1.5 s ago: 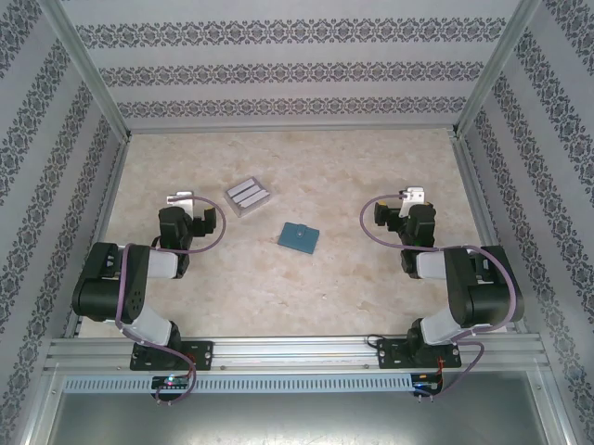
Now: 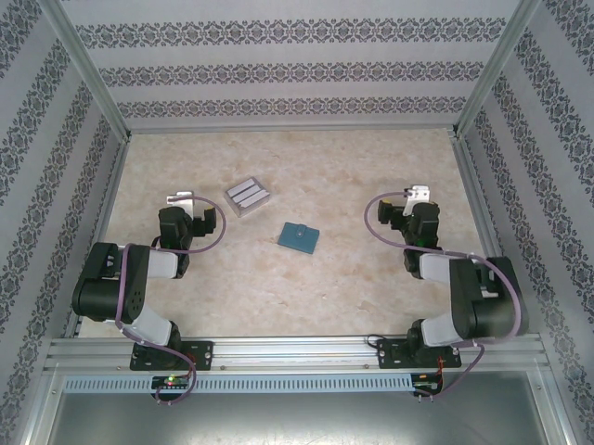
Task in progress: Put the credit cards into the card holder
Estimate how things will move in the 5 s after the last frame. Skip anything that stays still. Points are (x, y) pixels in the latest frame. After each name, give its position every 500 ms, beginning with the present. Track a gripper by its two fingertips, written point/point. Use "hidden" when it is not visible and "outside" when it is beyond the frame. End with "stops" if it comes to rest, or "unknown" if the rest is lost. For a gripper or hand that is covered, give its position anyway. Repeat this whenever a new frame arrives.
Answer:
clear plastic box of cards: (247, 196) (247, 196) (247, 196) (248, 196) (281, 205) (289, 208) (288, 206) (293, 200) (304, 184) stops
robot's left gripper: (176, 208)/(207, 208) (162, 198)/(195, 192) (206, 176)/(233, 170) (227, 196)/(249, 186) (264, 217)/(285, 206) (273, 196)/(295, 186) (214, 195)/(238, 180) (213, 226)/(238, 215) (219, 225)/(245, 219) (220, 230)/(246, 223) (227, 226)/(253, 220)
robot's right gripper: (388, 200)/(420, 202) (399, 185)/(430, 195) (349, 207)/(379, 206) (334, 217)/(365, 213) (332, 214)/(363, 216) (317, 211)/(341, 222) (280, 214)/(301, 214) (298, 214)/(321, 210) (337, 184)/(363, 191) (308, 188)/(323, 200) (307, 190)/(316, 199)

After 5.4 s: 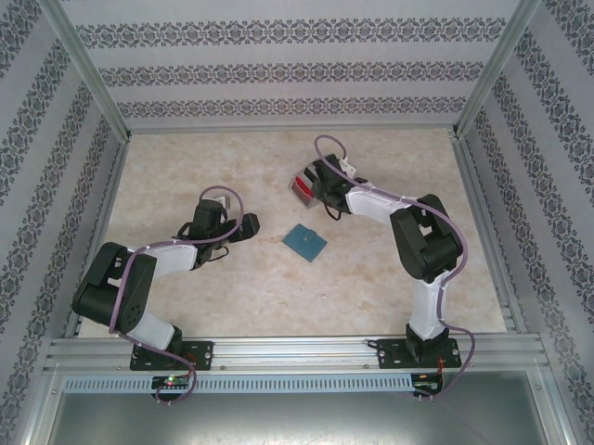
clear plastic box of cards: (311, 184) (314, 176) (303, 177) (300, 178) (297, 179) (299, 179) (298, 179) (298, 179) (298, 180) (296, 184) (296, 184)
robot's left gripper: (229, 228)/(255, 222) (229, 228)/(255, 222) (229, 228)/(255, 222) (233, 220)/(259, 216) (263, 174)/(286, 172) (275, 185)/(294, 182) (292, 197)/(309, 197) (270, 164)/(291, 162) (280, 175)/(299, 171) (278, 190)/(296, 185) (250, 207)/(272, 202)
robot's right gripper: (321, 188)/(329, 193) (328, 179)/(333, 180) (317, 180)/(322, 179) (306, 188)/(313, 185) (319, 183)/(331, 186) (316, 177)/(325, 187) (310, 168)/(319, 179) (316, 172)/(324, 184) (312, 164)/(318, 176) (306, 166)/(313, 177) (314, 209)/(325, 214)

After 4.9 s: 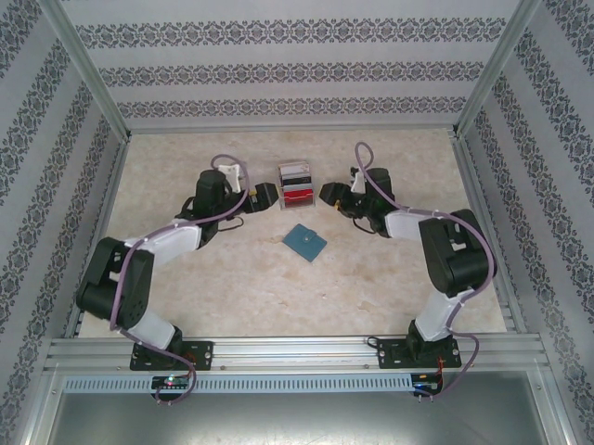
teal card holder: (304, 242) (291, 253) (283, 261) (281, 262) (279, 257) (278, 254) (277, 255) (277, 255) (277, 254) (278, 252) (283, 250)
robot's left gripper: (257, 194)/(278, 190) (249, 241)/(271, 236) (248, 247)/(266, 241) (229, 241)/(255, 232) (225, 243)/(251, 234) (242, 244)/(262, 237) (254, 244)/(263, 241) (262, 240)/(262, 240) (263, 239)/(263, 239) (265, 236)/(265, 236) (260, 241)/(277, 238)
robot's right gripper: (318, 193)/(328, 200) (302, 237)/(311, 239) (286, 260)/(300, 260) (277, 274)/(300, 257) (284, 272)/(303, 261) (274, 265)/(293, 263) (270, 263)/(288, 262) (282, 255)/(302, 247) (276, 251)/(287, 247) (287, 246)/(287, 246) (303, 251)/(303, 251)

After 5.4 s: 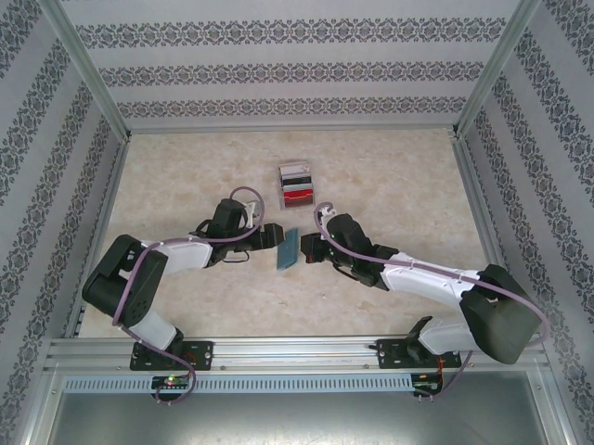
teal card holder: (288, 248) (287, 248) (286, 248) (287, 249) (294, 249) (299, 250) (301, 252) (303, 253) (300, 251) stops
robot's left gripper: (266, 238)/(283, 235) (275, 242)/(291, 237) (279, 241)/(293, 237) (278, 237)/(288, 235) (280, 234)/(284, 234) (277, 241)/(278, 241) (278, 242)/(279, 242) (278, 245)/(279, 245) (273, 243)/(285, 240) (280, 242)/(283, 242) (280, 245)/(281, 244)
robot's right gripper: (301, 240)/(302, 240) (299, 240)/(299, 240) (299, 239)/(300, 239) (306, 243)/(306, 243) (322, 242)/(322, 242) (335, 244)/(340, 245) (323, 256)/(332, 257) (317, 255)/(327, 257) (318, 256)/(327, 257) (315, 252)/(324, 254) (313, 254)/(323, 256)

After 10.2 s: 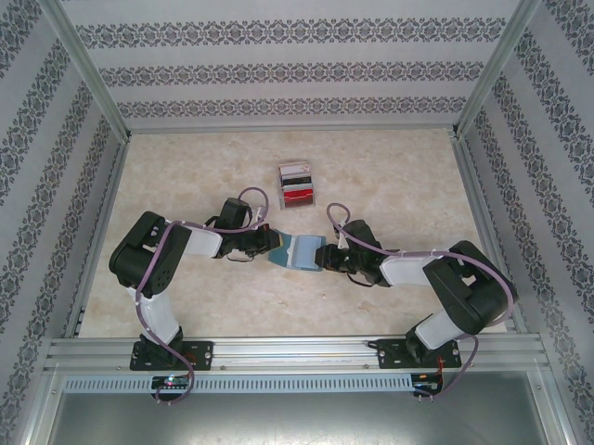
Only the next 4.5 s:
robot's right gripper: (315, 257)/(321, 259) (316, 258)/(318, 258) (314, 257)/(317, 258) (309, 254)/(313, 256) (300, 250)/(307, 252) (296, 249)/(305, 251) (305, 252)/(314, 254) (311, 254)/(318, 255) (314, 255)/(318, 256) (315, 257)/(318, 257)

